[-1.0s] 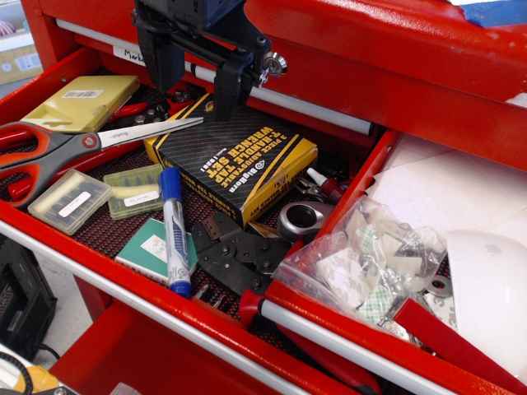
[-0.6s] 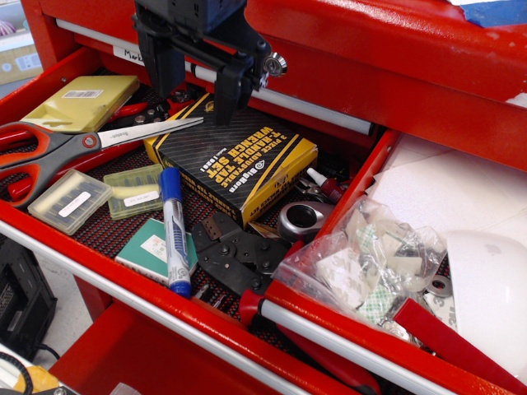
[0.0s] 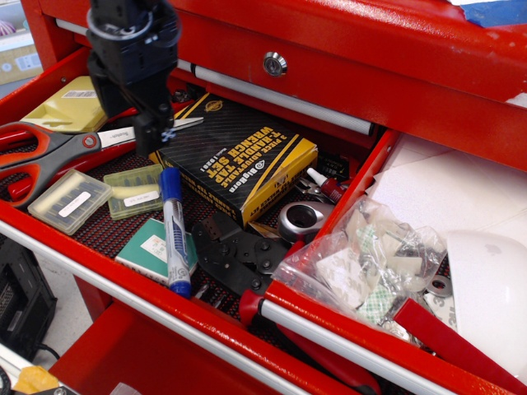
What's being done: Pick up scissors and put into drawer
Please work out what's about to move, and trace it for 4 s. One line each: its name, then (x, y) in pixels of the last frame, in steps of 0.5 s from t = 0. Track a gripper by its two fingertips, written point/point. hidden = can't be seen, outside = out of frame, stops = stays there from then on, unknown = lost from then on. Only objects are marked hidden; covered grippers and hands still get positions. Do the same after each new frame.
red and gray scissors: (59, 152) (59, 152) (59, 152) (59, 149) (56, 125) (115, 77) (175, 29) (338, 98) (445, 207)
black robot gripper: (114, 116)/(147, 155) (107, 127)/(133, 163) (100, 138)/(119, 170) (104, 133)/(115, 150) (105, 111)/(113, 126) (181, 62)/(190, 76) (257, 13)/(268, 26) (419, 63)/(429, 77) (522, 163)/(525, 178)

